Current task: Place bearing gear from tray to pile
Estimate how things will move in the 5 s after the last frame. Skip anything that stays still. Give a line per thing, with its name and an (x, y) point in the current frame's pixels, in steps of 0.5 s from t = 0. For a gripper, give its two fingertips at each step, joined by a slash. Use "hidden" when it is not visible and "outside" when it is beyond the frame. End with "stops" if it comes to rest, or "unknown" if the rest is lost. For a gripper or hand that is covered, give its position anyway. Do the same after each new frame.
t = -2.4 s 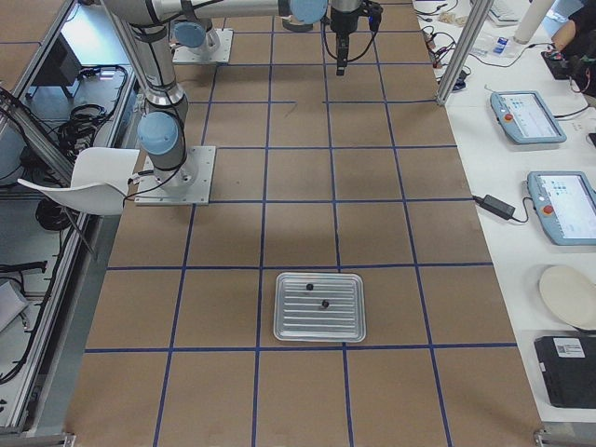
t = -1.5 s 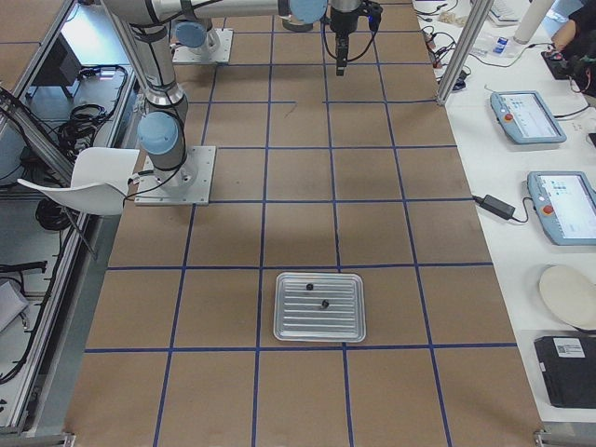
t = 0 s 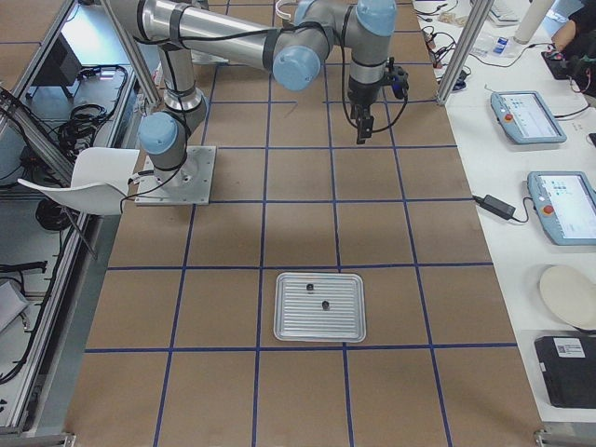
robot's right gripper: (355, 121)/(360, 145) (353, 188)/(364, 214) (343, 252)/(355, 279) (332, 279)/(345, 306) (327, 286)/(340, 313) (324, 289)/(336, 316) (321, 293)/(332, 318) (318, 293)/(328, 316) (322, 302)/(325, 311) (322, 302)/(325, 309) (335, 257)/(339, 264)

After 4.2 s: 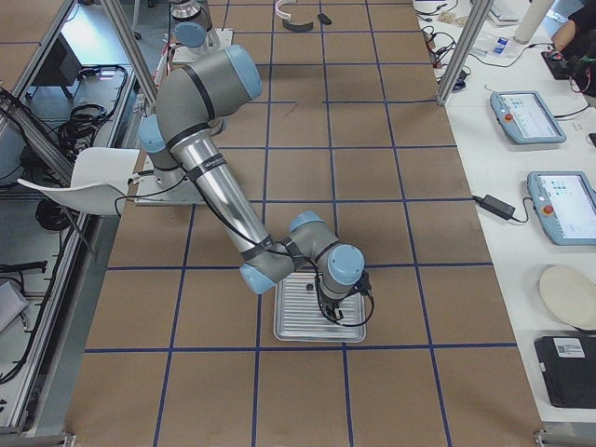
small black bearing gear: hidden hidden hidden (321, 171) (313, 135) hidden hidden hidden (319, 96) stops
robot's left gripper: outside outside outside outside outside outside outside outside outside/(318, 1) (326, 33)/(327, 44) (323, 66)/(324, 80)
robot's right gripper: (322, 303)/(325, 310) (326, 293)/(329, 300) (337, 228)/(340, 235) (315, 166)/(315, 171) (315, 117)/(313, 121) (316, 96)/(314, 101) (317, 88)/(315, 92) (320, 84)/(313, 99) (326, 95)/(323, 112) (328, 128)/(332, 145) (322, 173)/(331, 194)

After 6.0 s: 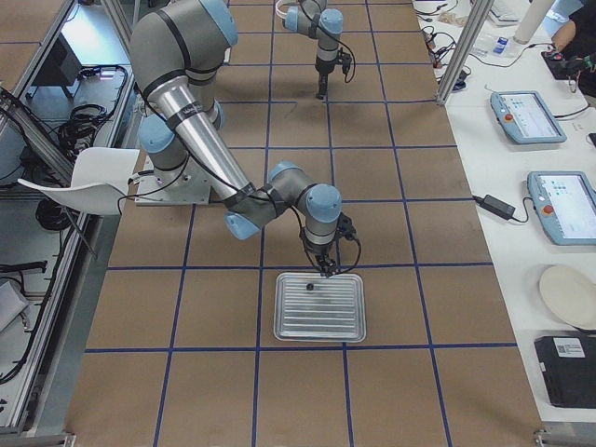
small black bearing gear: (319, 96) (319, 96) (319, 96) (319, 96) (321, 88) (326, 65) (326, 32) hidden hidden hidden hidden
small black bearing gear: (309, 287) hidden hidden hidden hidden hidden hidden hidden (320, 196) (317, 168) (311, 122)
robot's left gripper: (322, 81)/(322, 95) (321, 84)/(320, 98) (319, 88)/(320, 99) (319, 92)/(319, 97) (322, 89)/(322, 93) (328, 58)/(329, 62) (328, 28)/(329, 30) (322, 11)/(322, 14) (317, 1)/(316, 3) outside/(317, 3) outside
robot's right gripper: (309, 251)/(323, 274) (300, 267)/(316, 289) (301, 277)/(317, 300) (302, 280)/(317, 302) (304, 280)/(316, 300) (304, 281)/(314, 298) (308, 286)/(312, 293) (312, 280)/(316, 286) (321, 222)/(323, 228) (316, 158)/(317, 163) (311, 119)/(310, 123)

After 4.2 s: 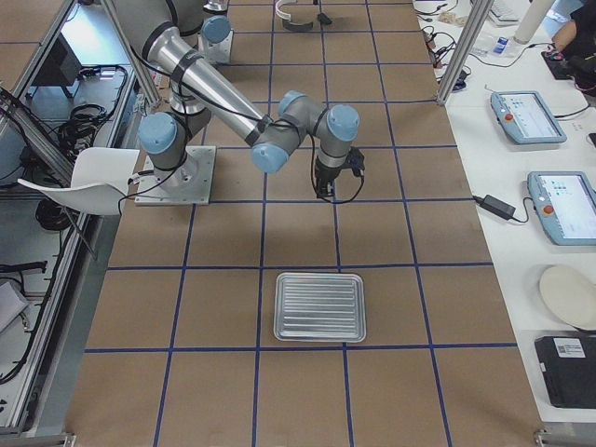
small black bearing gear: (320, 196) (314, 150) (310, 110) (311, 101) (313, 98) (314, 97) (314, 97) (314, 97) (314, 97) (315, 95) (317, 90)
robot's left gripper: (317, 0)/(316, 3) outside/(317, 2) outside outside/(322, 3) (324, 1)/(324, 12) (323, 22)/(326, 34) (321, 54)/(325, 67) (318, 78)/(322, 92) (314, 84)/(317, 97) (314, 89)/(316, 98) (314, 94)/(315, 98)
robot's right gripper: (319, 194)/(320, 200) (313, 139)/(313, 144) (311, 107)/(310, 111) (312, 92)/(310, 96) (318, 85)/(314, 97) (335, 81)/(333, 98) (338, 79)/(341, 95) (332, 47)/(330, 65) (332, 48)/(330, 65) (336, 47)/(337, 65) (336, 49)/(338, 67)

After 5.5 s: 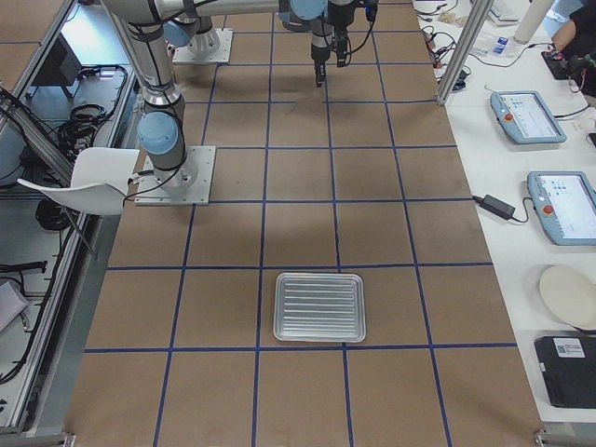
robot's left gripper: (319, 80)/(320, 84) (324, 39)/(325, 42) (320, 9)/(320, 12) outside/(307, 0) (304, 2)/(304, 5) outside/(306, 6) outside/(315, 2) outside/(326, 1) outside outside outside

